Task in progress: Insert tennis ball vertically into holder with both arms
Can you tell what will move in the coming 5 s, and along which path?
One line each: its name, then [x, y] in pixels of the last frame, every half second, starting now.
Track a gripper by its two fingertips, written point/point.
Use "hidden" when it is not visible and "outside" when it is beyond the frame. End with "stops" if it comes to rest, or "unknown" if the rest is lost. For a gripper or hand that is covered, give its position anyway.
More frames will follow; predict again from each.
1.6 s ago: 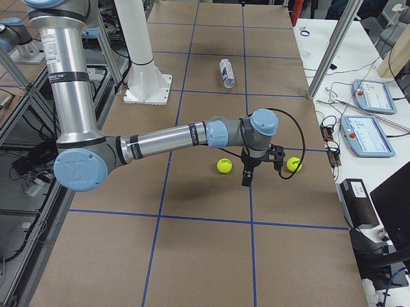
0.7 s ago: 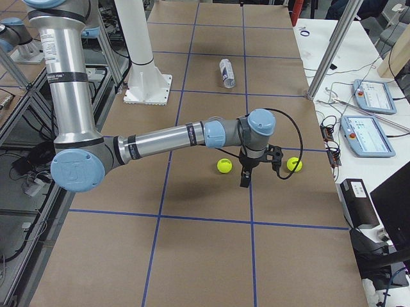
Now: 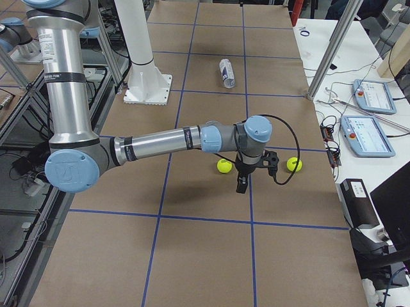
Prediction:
robot's left gripper: [240, 2]/[240, 8] [240, 2]/[240, 8] [240, 3]/[239, 8] [238, 11]/[237, 16] [233, 36]/[228, 41] [233, 55]/[224, 61] [238, 64]/[226, 70] [238, 71]/[225, 75] [237, 76]/[223, 79] [238, 80]/[224, 82] [237, 80]/[224, 82]

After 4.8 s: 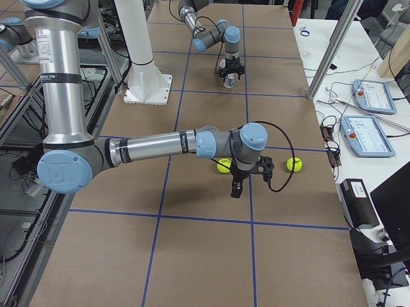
clear tennis ball can: [227, 73] [227, 73] [227, 73] [227, 73] [227, 73] [228, 74] [229, 74] [230, 74] [234, 72] [238, 69] [241, 68]
robot's left gripper: [237, 80]/[224, 82] [237, 80]/[224, 82] [236, 81]/[223, 83] [235, 82]/[222, 83] [235, 82]/[222, 84] [234, 83]/[222, 84] [233, 83]/[222, 84] [238, 80]/[226, 81] [252, 65]/[239, 69] [253, 59]/[241, 63] [250, 58]/[239, 61]
robot's right gripper: [235, 175]/[234, 195] [235, 175]/[234, 195] [235, 175]/[234, 195] [235, 175]/[234, 195] [235, 175]/[234, 195] [235, 175]/[234, 195] [235, 175]/[234, 195] [236, 174]/[235, 194] [238, 172]/[237, 191] [241, 166]/[241, 186] [243, 159]/[245, 179]

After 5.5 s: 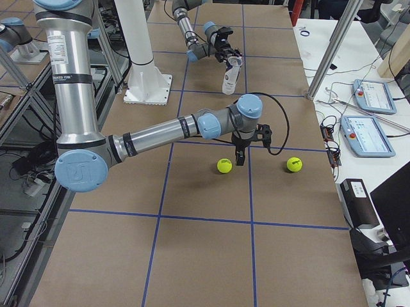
yellow tennis ball: [224, 166] [224, 166] [224, 166] [226, 158] [230, 144] [234, 130] [237, 99] [237, 79] [237, 67] [236, 58] [233, 59]
robot's left gripper: [240, 63]/[229, 66] [239, 64]/[227, 67] [239, 64]/[227, 67] [239, 64]/[227, 67] [238, 64]/[227, 67] [238, 64]/[227, 67] [237, 65]/[227, 68] [237, 66]/[226, 69] [235, 68]/[224, 70] stops
robot's right gripper: [237, 146]/[238, 164] [231, 148]/[232, 164] [227, 158]/[228, 174] [225, 159]/[226, 175] [225, 159]/[226, 170] [232, 130]/[232, 141] [239, 94]/[237, 104] [239, 70]/[236, 80] [240, 57]/[237, 66] [237, 56]/[233, 65] [235, 57]/[231, 66]

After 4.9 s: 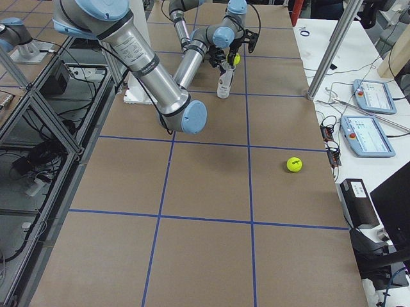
yellow tennis ball: [233, 59] [232, 60] [230, 60] [228, 68] [225, 80] [223, 87] [222, 91] stops
robot's right gripper: [235, 57]/[231, 66] [233, 57]/[230, 66] [231, 58]/[228, 67] [231, 59]/[228, 68] [231, 56]/[227, 69] [238, 65]/[233, 77] [261, 90]/[257, 103] [284, 117]/[278, 130] [296, 142]/[292, 156] [301, 151]/[298, 164] [298, 153]/[295, 166]

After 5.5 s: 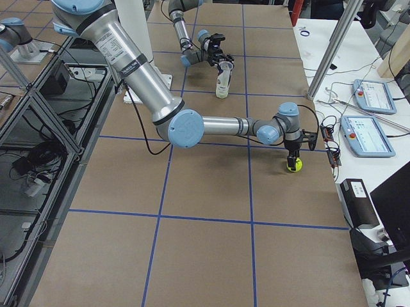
yellow tennis ball: [294, 164] [293, 154] [293, 143] [285, 125] [256, 85] [238, 65] [229, 59] [225, 59] [225, 61] [225, 64] [225, 65]
robot's right gripper: [297, 158]/[294, 170] [297, 161]/[294, 173] [298, 158]/[296, 167] [289, 122]/[285, 131] [257, 80]/[250, 88] [239, 60]/[232, 67] [230, 57]/[224, 64] [229, 57]/[224, 65] [231, 58]/[225, 66] [231, 55]/[224, 66] [234, 53]/[226, 64]

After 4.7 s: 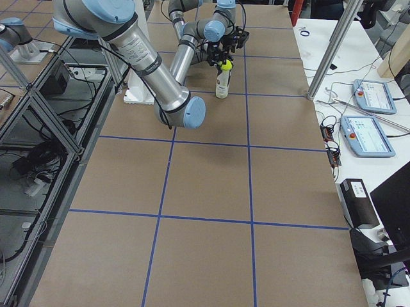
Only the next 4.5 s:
yellow tennis ball: [225, 65] [225, 65] [224, 65] [224, 65] [224, 66] [223, 72] [223, 79] [222, 82] [222, 82] hidden
robot's left gripper: [232, 67]/[220, 69] [232, 66]/[219, 69] [232, 65]/[218, 68] [231, 62]/[218, 64] [230, 59]/[216, 61] [229, 58]/[216, 60] [229, 58]/[215, 59] [229, 48]/[216, 49] [245, 38]/[235, 41] [263, 32]/[256, 38]
robot's right gripper: [232, 54]/[224, 65] [235, 53]/[227, 64] [236, 53]/[228, 64] [236, 52]/[228, 63] [234, 51]/[226, 62] [233, 53]/[226, 64] [233, 52]/[225, 63] [239, 57]/[231, 69] [244, 81]/[238, 94] [254, 108]/[251, 122]

